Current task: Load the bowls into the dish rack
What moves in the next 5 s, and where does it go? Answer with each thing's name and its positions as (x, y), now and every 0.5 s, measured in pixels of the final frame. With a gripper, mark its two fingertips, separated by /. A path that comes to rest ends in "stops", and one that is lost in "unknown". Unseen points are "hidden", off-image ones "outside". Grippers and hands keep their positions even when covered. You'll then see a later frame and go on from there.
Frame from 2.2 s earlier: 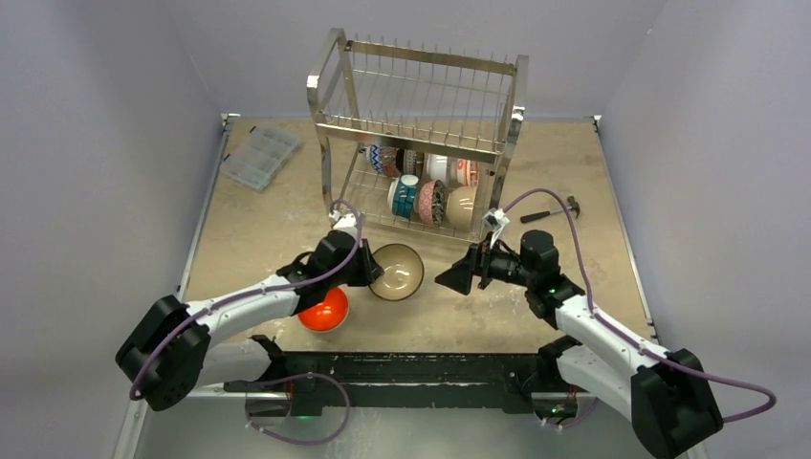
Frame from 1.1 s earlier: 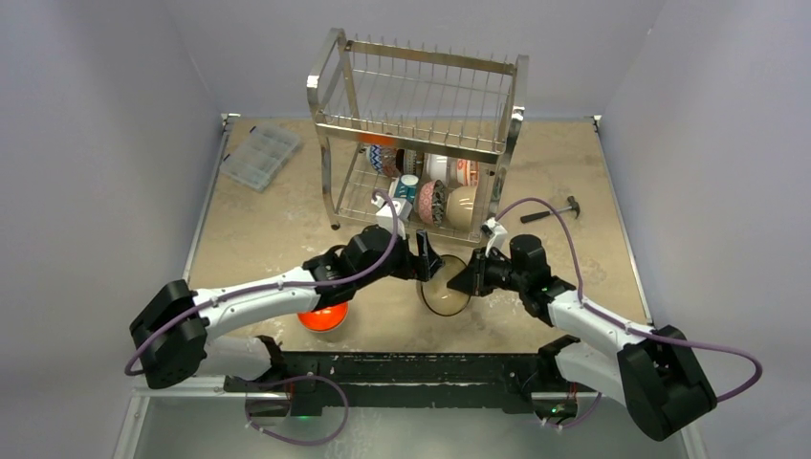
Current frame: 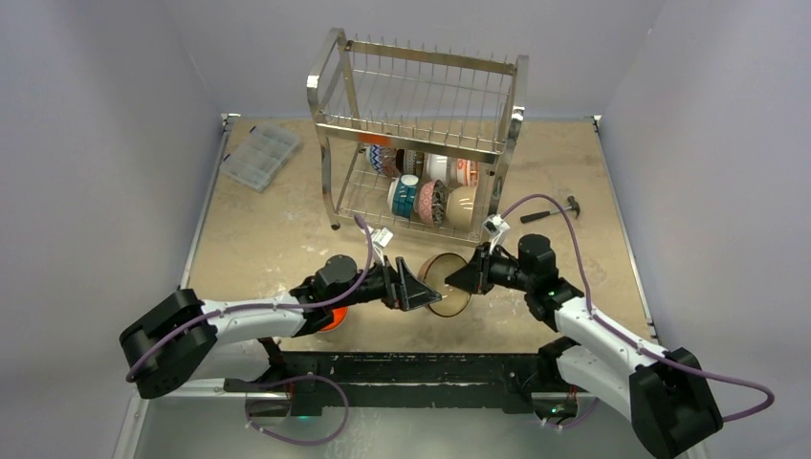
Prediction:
brown bowl with beige interior: (445, 284) (446, 283) (446, 280) (423, 264) (408, 260) (428, 282) (434, 283) (441, 287) (443, 286) (441, 286) (421, 269)
robot's left gripper: (424, 290)/(440, 295) (432, 285)/(444, 289) (434, 284)/(445, 286) (401, 262)/(412, 257) (385, 251)/(397, 246) (415, 268)/(425, 267) (418, 271)/(430, 270) (418, 279)/(436, 280) (428, 294)/(446, 294) (429, 291)/(442, 289) (414, 289)/(426, 284)
robot's right gripper: (446, 278)/(448, 276) (445, 277)/(447, 276) (445, 278)/(451, 275) (440, 277)/(455, 264) (439, 273)/(454, 259) (435, 272)/(448, 264) (444, 271)/(446, 270) (448, 277)/(450, 276) (449, 276)/(451, 275) (449, 273)/(451, 272) (443, 269)/(458, 258)

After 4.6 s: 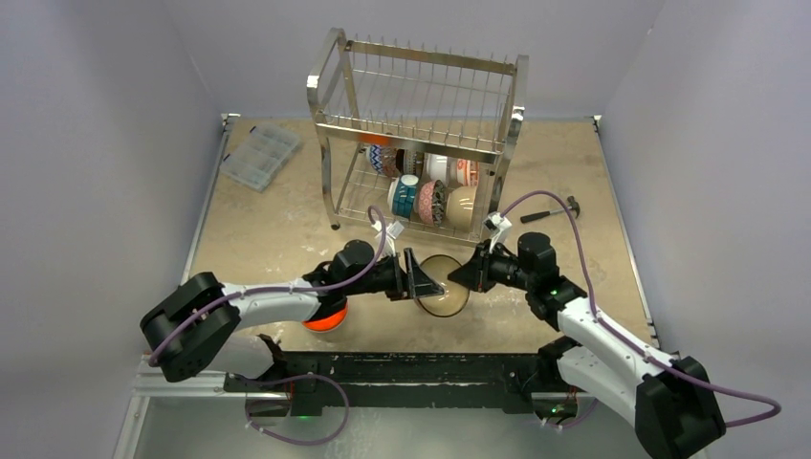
brown bowl with beige interior: (441, 285) (414, 263) (386, 226) (367, 203) (367, 205) (370, 205) (371, 204) (415, 255) (436, 271) (444, 275) (445, 280)
robot's left gripper: (429, 291)/(442, 290) (406, 276)/(417, 270) (372, 222)/(387, 217) (350, 211)/(368, 204) (340, 205)/(360, 199) (346, 198)/(349, 198) (343, 203)/(347, 203) (386, 242)/(390, 242) (411, 256)/(415, 257) (408, 256)/(430, 259) (403, 249)/(436, 255)
robot's right gripper: (449, 274)/(451, 272) (443, 270)/(459, 257) (443, 270)/(461, 258) (444, 270)/(461, 257) (444, 270)/(462, 257) (445, 273)/(463, 260) (445, 272)/(464, 258) (439, 270)/(456, 256) (446, 266)/(449, 264) stops

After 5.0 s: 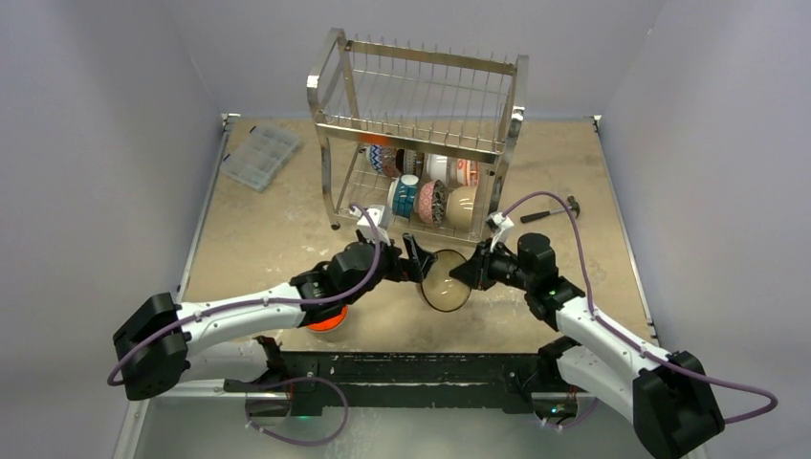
brown bowl with beige interior: (445, 280) (445, 281) (446, 282) (447, 281) (441, 278) (415, 246) (373, 208) (365, 194) stops
robot's left gripper: (404, 249)/(436, 255) (410, 268)/(432, 276) (424, 286)/(438, 291) (432, 288)/(443, 292) (426, 286)/(439, 287) (402, 257)/(415, 252) (361, 223)/(374, 215) (351, 210)/(367, 202) (348, 207)/(371, 203) (344, 203)/(370, 201) (353, 198)/(379, 205)
robot's right gripper: (450, 271)/(453, 269) (449, 271)/(451, 270) (448, 269)/(450, 267) (449, 269)/(452, 267) (441, 265)/(456, 252) (442, 264)/(461, 248) stops

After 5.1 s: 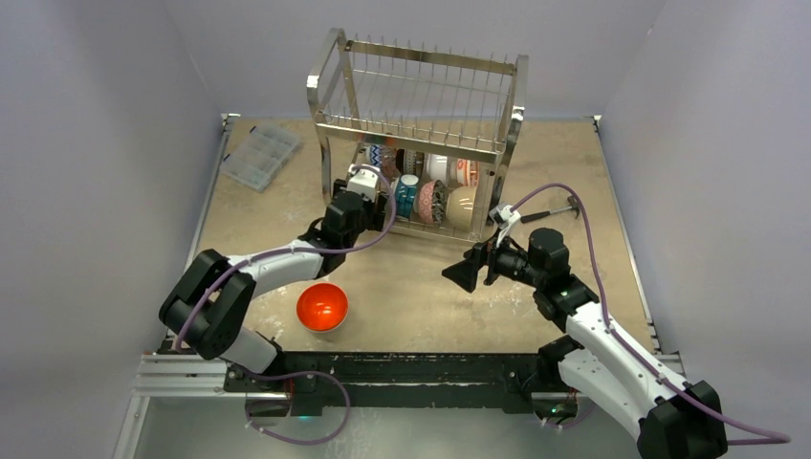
robot's left gripper: (354, 196)/(380, 204) (360, 192)/(385, 204) (360, 193)/(385, 204) (355, 193)/(387, 204) (353, 184)/(385, 193) (361, 186)/(379, 192) (356, 184)/(385, 195) (340, 193)/(374, 201) (329, 236)/(361, 236) (296, 289)/(320, 273) (287, 309)/(298, 299)
robot's right gripper: (443, 270)/(463, 254) (443, 270)/(463, 254) (443, 270)/(463, 254) (443, 271)/(463, 255) (444, 272)/(463, 255) (444, 272)/(464, 255) (444, 271)/(464, 254) (448, 266)/(470, 250) (456, 254)/(482, 242) (453, 253)/(477, 242) (452, 257)/(476, 246)

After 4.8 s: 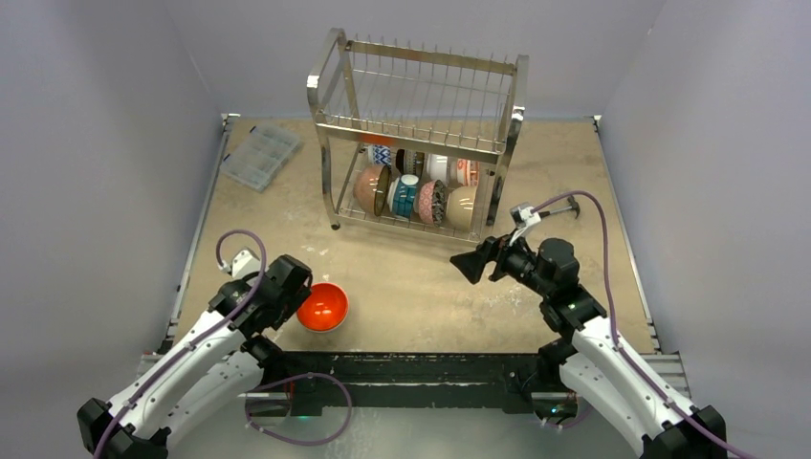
orange bowl: (322, 307) (332, 280) (342, 284) (348, 283) (350, 283) (351, 283) (353, 279) (374, 283) (403, 286) (420, 287) (423, 288)
white bowl: (323, 309) (336, 282) (345, 282) (348, 281) (350, 280) (351, 280) (355, 279) (375, 283) (405, 288) (421, 290) (423, 289)
robot's left gripper: (284, 310)/(301, 292) (318, 300)/(319, 299) (342, 286)/(343, 286) (325, 275)/(331, 271) (323, 288)/(332, 282) (326, 292)/(336, 287) (332, 288)/(336, 286) (354, 290)/(358, 288) (387, 293)/(391, 292) (398, 288)/(412, 289) (402, 282)/(413, 284)

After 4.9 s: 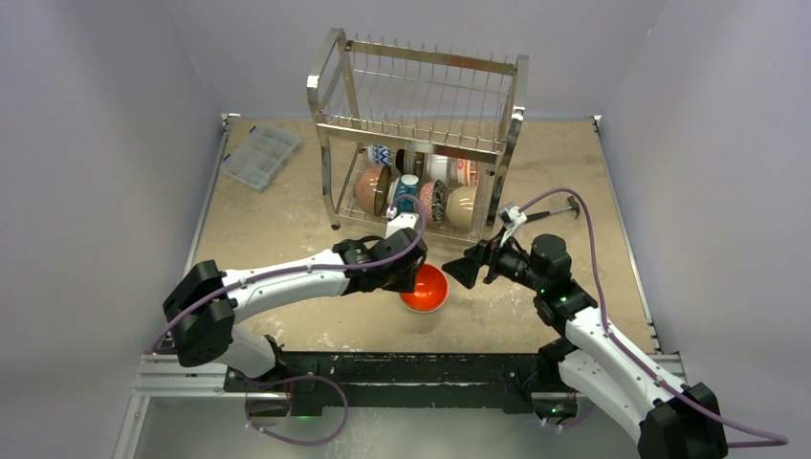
orange bowl: (423, 288) (424, 287) (424, 287) (424, 287) (426, 285) (436, 270) (446, 271) (445, 276) stops
robot's left gripper: (402, 281)/(413, 283) (398, 280)/(410, 283) (391, 279)/(401, 281) (399, 282)/(401, 283) (400, 277)/(402, 278) (408, 262)/(409, 262) (420, 260)/(430, 262) (410, 258)/(441, 263) (412, 261)/(440, 268) (422, 267)/(445, 275) (434, 273)/(448, 278)
robot's right gripper: (443, 265)/(463, 251) (443, 265)/(463, 251) (443, 266)/(463, 252) (444, 267)/(464, 253) (444, 267)/(464, 253) (442, 272)/(460, 258) (451, 265)/(452, 264) stops

